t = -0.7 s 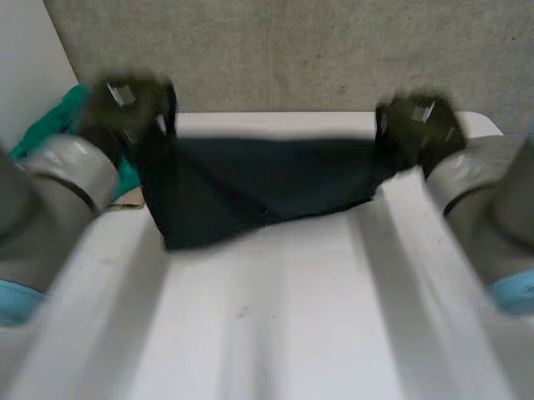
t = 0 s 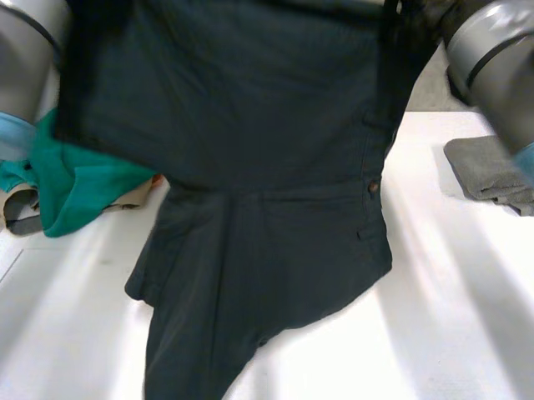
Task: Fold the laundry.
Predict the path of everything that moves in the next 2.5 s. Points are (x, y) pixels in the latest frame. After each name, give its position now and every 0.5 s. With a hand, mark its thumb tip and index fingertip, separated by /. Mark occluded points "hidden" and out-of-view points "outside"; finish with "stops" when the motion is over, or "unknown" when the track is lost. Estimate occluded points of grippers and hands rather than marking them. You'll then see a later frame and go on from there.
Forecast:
dark navy shorts: (246, 167) (274, 232) (272, 228) (272, 224) (282, 248) (296, 292)
left robot hand: (117, 12)/(121, 2) (180, 90)/(176, 7) (167, 232)/(181, 171) (177, 322)/(196, 281) (180, 333)/(194, 307) (171, 388)/(184, 362)
right robot hand: (396, 38)/(388, 21) (369, 112)/(367, 31) (393, 250)/(363, 194) (378, 288)/(352, 254) (398, 297)/(377, 272) (436, 350)/(411, 317)

